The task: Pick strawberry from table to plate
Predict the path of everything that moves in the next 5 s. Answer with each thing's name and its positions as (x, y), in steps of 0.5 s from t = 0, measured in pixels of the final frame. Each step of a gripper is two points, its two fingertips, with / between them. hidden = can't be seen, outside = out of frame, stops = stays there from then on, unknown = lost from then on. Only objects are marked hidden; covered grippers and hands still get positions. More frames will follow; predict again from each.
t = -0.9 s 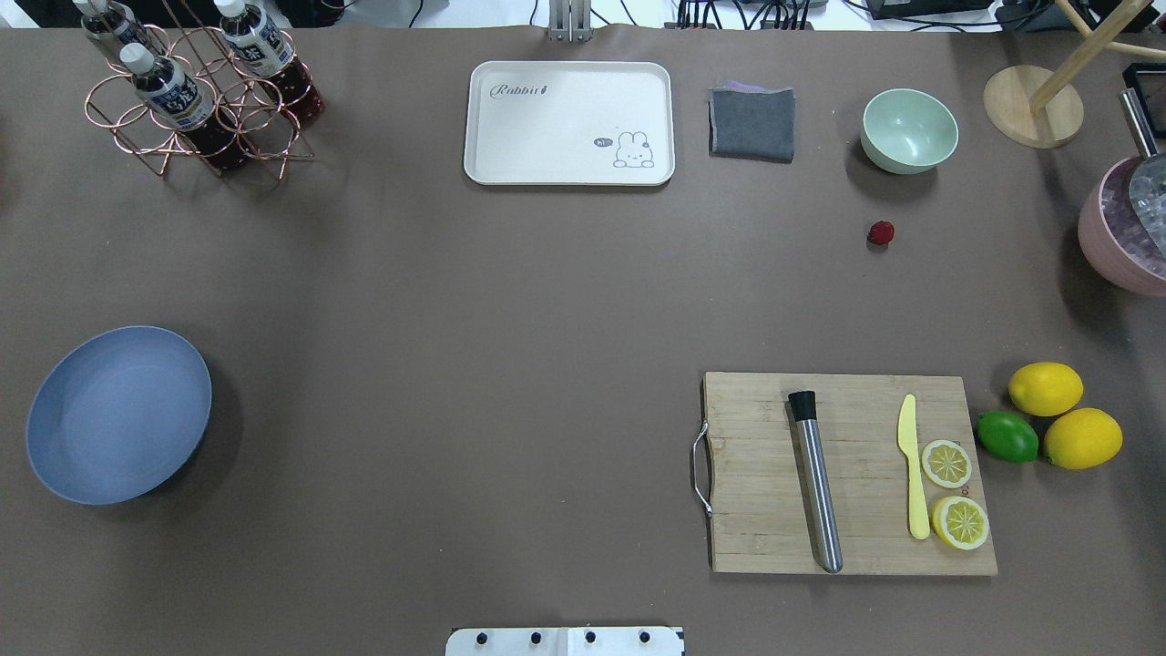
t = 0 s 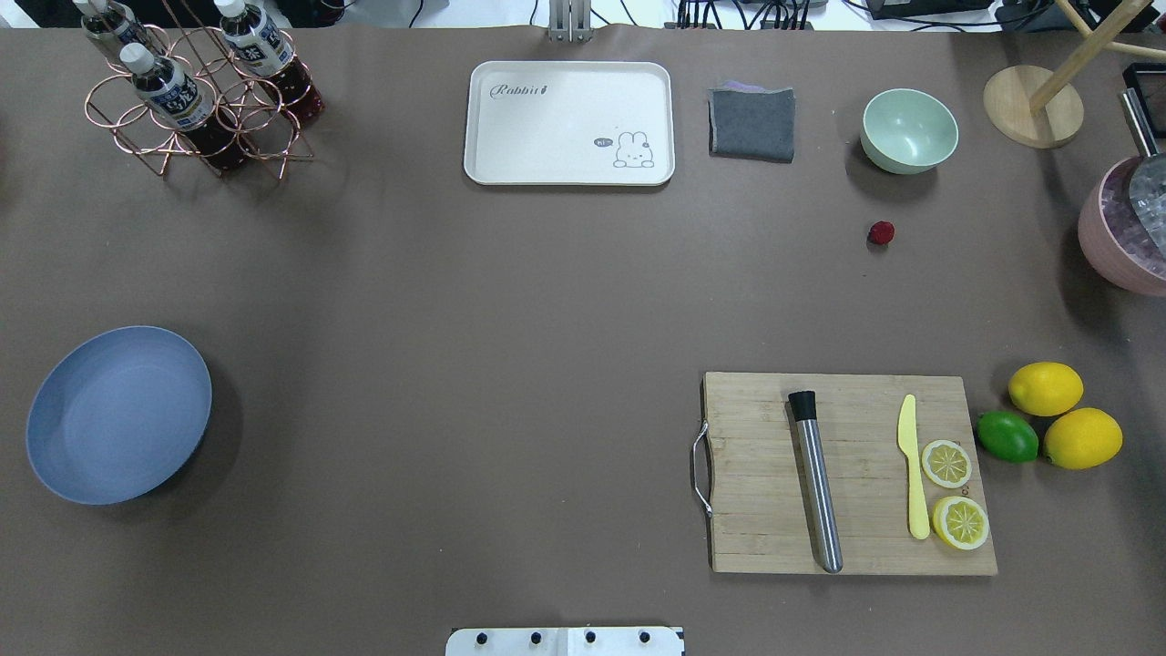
blue plate: (118, 415) (118, 415) (118, 415) (118, 415) (118, 415) (118, 415) (118, 415) (166, 393) (253, 326) (390, 326) (526, 326)
robot's left gripper: outside outside outside outside outside/(32, 326) (10, 357)/(63, 364) (46, 374)/(85, 379) (87, 381)/(90, 382) (174, 320)/(177, 320) (330, 277)/(333, 277) (455, 318)/(458, 318)
robot's right gripper: outside outside outside outside outside outside outside outside (1076, 180)/(1144, 177) (923, 186)/(991, 186) (872, 204)/(935, 202)

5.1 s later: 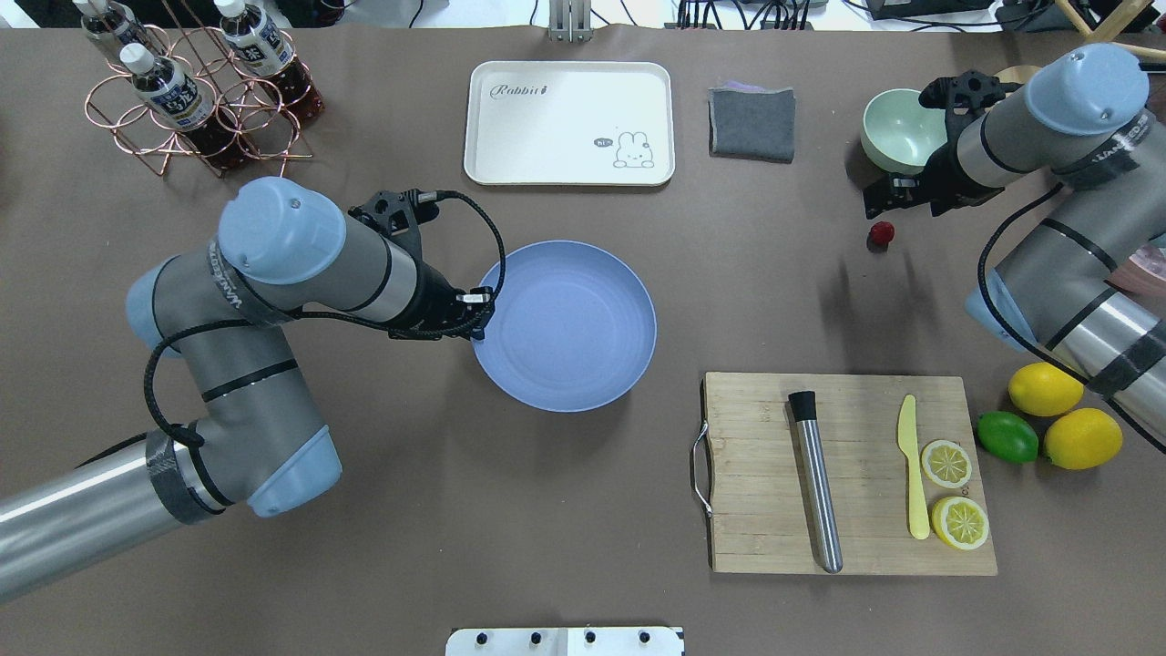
blue plate: (565, 326) (584, 350) (588, 354) stops
red strawberry: (882, 233) (882, 233) (882, 233) (875, 225) (829, 223) (722, 251) hidden (590, 375) stops
robot's left gripper: (472, 331)/(475, 330) (495, 357)/(498, 356) (498, 362)/(501, 361) (493, 371)/(511, 367) (423, 336)/(485, 324) (246, 235)/(308, 234) (181, 221)/(243, 221) (130, 193)/(192, 195) outside/(43, 162) outside outside
robot's right gripper: (867, 214)/(928, 211) (857, 236)/(910, 232) (857, 241)/(895, 238) (859, 231)/(879, 229) (787, 219)/(808, 220) (638, 319)/(661, 322) (569, 376)/(598, 379) (628, 303)/(696, 312) (904, 209)/(969, 204) outside outside

